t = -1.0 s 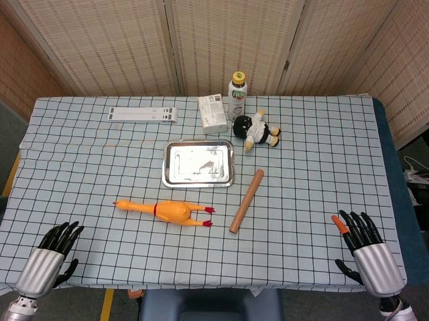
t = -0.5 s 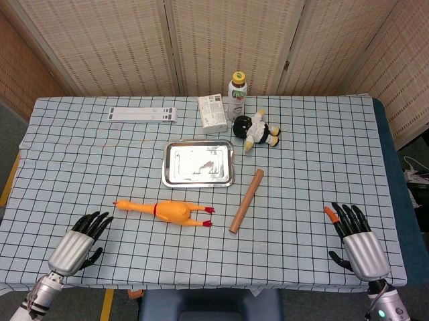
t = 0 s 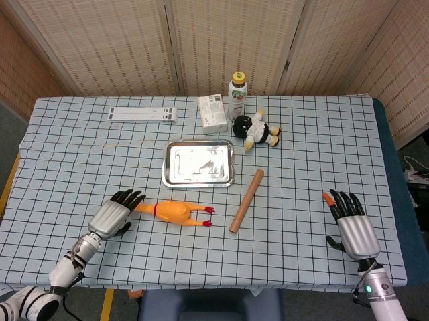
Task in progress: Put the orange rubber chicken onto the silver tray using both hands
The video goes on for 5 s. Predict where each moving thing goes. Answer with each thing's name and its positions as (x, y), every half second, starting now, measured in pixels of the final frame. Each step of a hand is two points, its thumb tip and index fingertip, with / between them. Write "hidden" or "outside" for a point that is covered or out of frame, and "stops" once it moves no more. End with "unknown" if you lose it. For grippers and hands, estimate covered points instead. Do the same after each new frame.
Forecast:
orange rubber chicken: (167, 211) (167, 211) (170, 214) (178, 216) (181, 213) (180, 213) (178, 212) (177, 209) (180, 213) (180, 215) (185, 201)
left robot hand: (129, 224)/(144, 197) (137, 218)/(150, 195) (141, 216)/(148, 204) (148, 216)/(155, 205) (150, 215)/(157, 203) (150, 214)/(157, 202) (148, 214)/(156, 201) (147, 213)/(153, 199) (149, 214)/(157, 201) (149, 214)/(157, 202) (152, 202)/(159, 189)
right robot hand: (327, 238)/(324, 194) (330, 233)/(328, 189) (306, 231)/(295, 188) (256, 232)/(238, 189) (209, 234)/(193, 196) (195, 229)/(184, 199) (195, 229)/(183, 197) (196, 231)/(178, 190) (193, 227)/(186, 200) (194, 231)/(186, 202) (221, 224)/(206, 183)

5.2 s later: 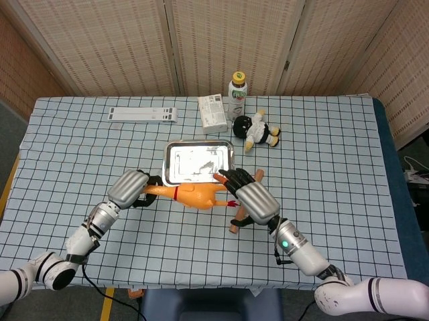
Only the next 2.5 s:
orange rubber chicken: (186, 195) (194, 173) (193, 160) stops
left robot hand: (153, 197)/(160, 183) (164, 177)/(171, 161) (167, 172)/(177, 149) (168, 180)/(177, 150) (143, 198)/(152, 165) (65, 241)/(63, 206)
right robot hand: (232, 221)/(214, 175) (251, 209)/(236, 163) (256, 202)/(243, 155) (265, 204)/(253, 157) (296, 219)/(289, 172) (350, 251)/(355, 205)

